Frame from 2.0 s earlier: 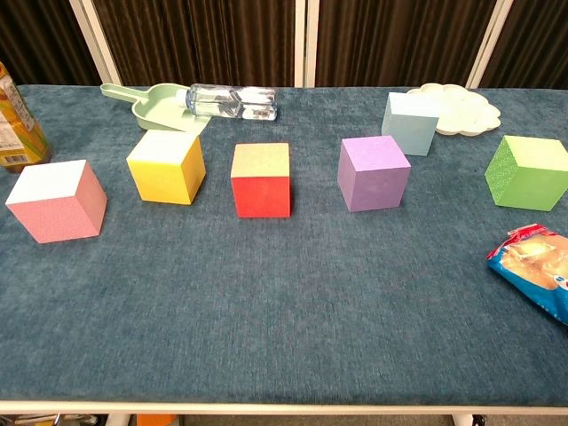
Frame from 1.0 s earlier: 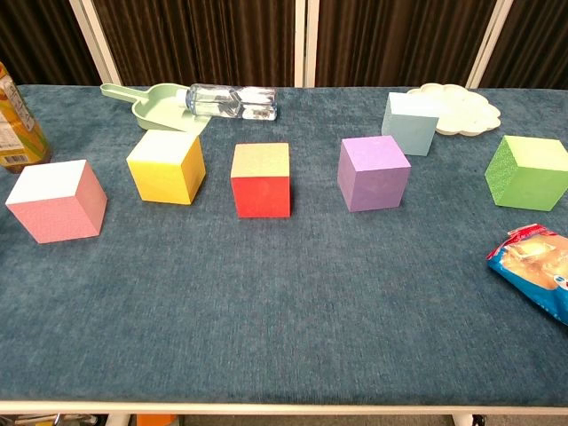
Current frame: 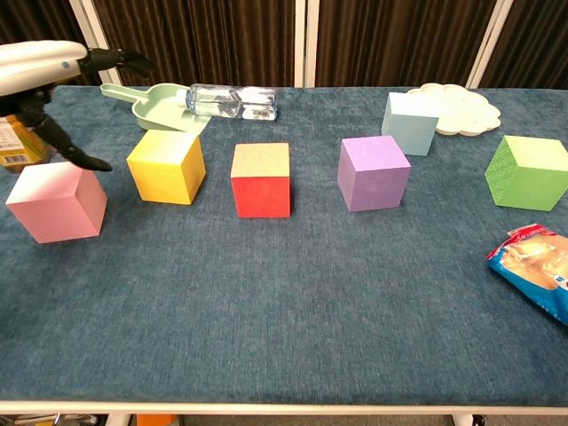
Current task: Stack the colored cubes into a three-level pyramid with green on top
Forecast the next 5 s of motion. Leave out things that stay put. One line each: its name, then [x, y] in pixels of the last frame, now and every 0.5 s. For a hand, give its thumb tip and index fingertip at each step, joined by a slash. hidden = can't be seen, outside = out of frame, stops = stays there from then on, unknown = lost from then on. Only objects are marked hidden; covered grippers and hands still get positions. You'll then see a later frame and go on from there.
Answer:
yellow cube: [167, 167] [167, 167] [167, 167] [167, 167] [163, 167] [186, 175] [207, 177] [206, 180] [209, 182] [215, 180] [217, 182]
left robot hand: [110, 168]/[152, 70] [137, 177]/[170, 99] [143, 180]/[166, 128] [158, 175]/[164, 132] [155, 174]/[154, 131] [180, 183]/[176, 140] [202, 185]/[197, 142] [201, 188]/[195, 145] [205, 191]/[199, 147] [212, 189]/[205, 146] [213, 191]/[209, 145]

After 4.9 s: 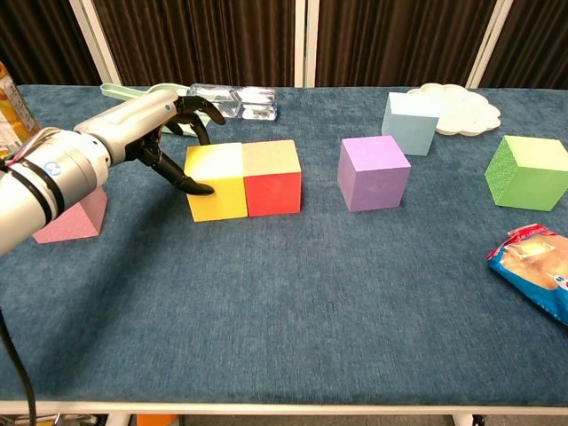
left robot hand: [213, 191]/[207, 147] [212, 193]/[217, 138] [216, 191]/[219, 128] [220, 188]/[214, 146] [221, 187]/[217, 145] [223, 189]/[219, 146] [225, 193]/[220, 149] [227, 195]/[223, 146] [224, 196]/[231, 123] [182, 177]/[193, 82] [120, 148]/[130, 40]

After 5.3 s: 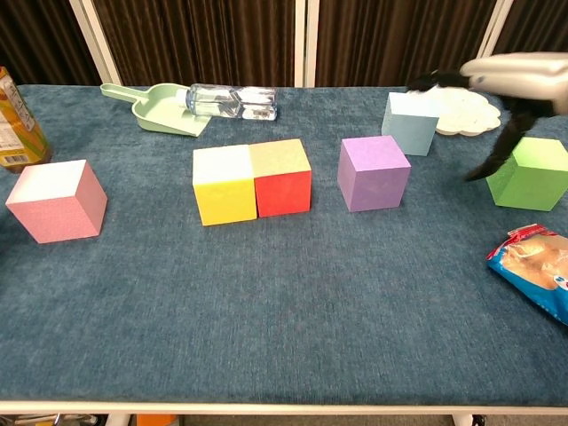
purple cube: [373, 173] [373, 173] [373, 171] [350, 164] [340, 169] [335, 171] [332, 173] [331, 173] [329, 173] [326, 174] [323, 174]
right robot hand: [467, 178]/[409, 87] [420, 187]/[378, 117] [394, 183]/[375, 137] [371, 174]/[351, 129] [360, 178]/[343, 133] [353, 181]/[336, 137] [350, 184]/[334, 138] [348, 185]/[331, 138] [347, 184]/[330, 138] [344, 184]/[329, 138] [343, 192]/[322, 139]

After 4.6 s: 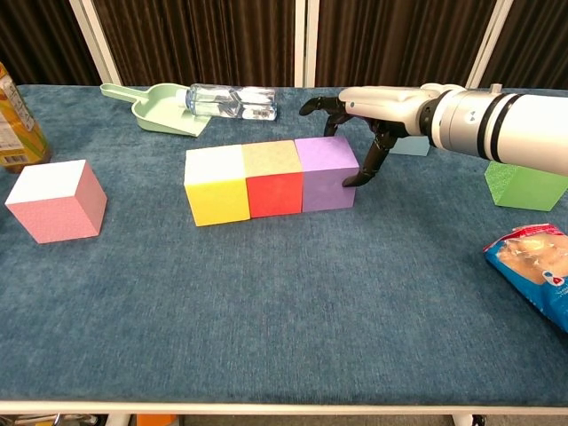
pink cube: [59, 201] [59, 201] [59, 201] [59, 201] [59, 201] [59, 201] [57, 200] [53, 184] [130, 124] [189, 106] [216, 116]
left robot hand: outside outside outside outside [51, 199]/[66, 103] [58, 212]/[71, 131] [54, 214]/[56, 155] [66, 193]/[59, 141] [144, 131]/[137, 78] [208, 111]/[197, 61] [239, 123]/[224, 74]
right robot hand: [343, 185]/[328, 138] [342, 193]/[321, 140] [345, 192]/[313, 127] [375, 155]/[339, 76] [446, 97]/[422, 17] [490, 67]/[479, 0] [496, 70]/[486, 0] [510, 68]/[501, 0] [547, 47]/[538, 0] outside outside

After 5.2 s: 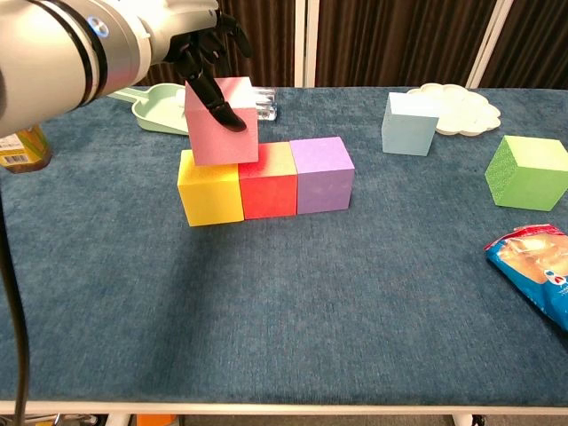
pink cube: [222, 121] [214, 127] [218, 133] [224, 134] [225, 135] [231, 137] stops
left robot hand: [245, 128]/[229, 79] [238, 132]/[221, 86] [240, 139]/[222, 93] [246, 140]/[227, 94] [248, 140]/[227, 95] [253, 140]/[232, 96] [252, 144]/[232, 99] [258, 146]/[240, 98] [252, 143]/[247, 84] [192, 123]/[197, 42] [65, 117]/[75, 12]

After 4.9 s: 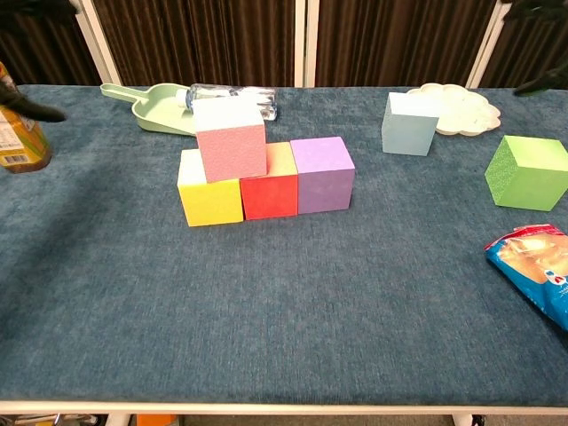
light blue cube: [409, 123] [409, 123] [409, 123] [407, 107] [366, 90] [325, 115] [310, 125] [306, 129] [300, 131] [296, 132] [296, 130]
right robot hand: [515, 92]/[504, 19] [450, 114]/[444, 53] [424, 132]/[422, 94] [419, 113]/[424, 75] [386, 93]/[378, 49] [346, 119]/[334, 75] [330, 129]/[317, 84] [325, 133]/[314, 87] [318, 135]/[309, 89] [313, 135]/[305, 90] [311, 134]/[304, 89]

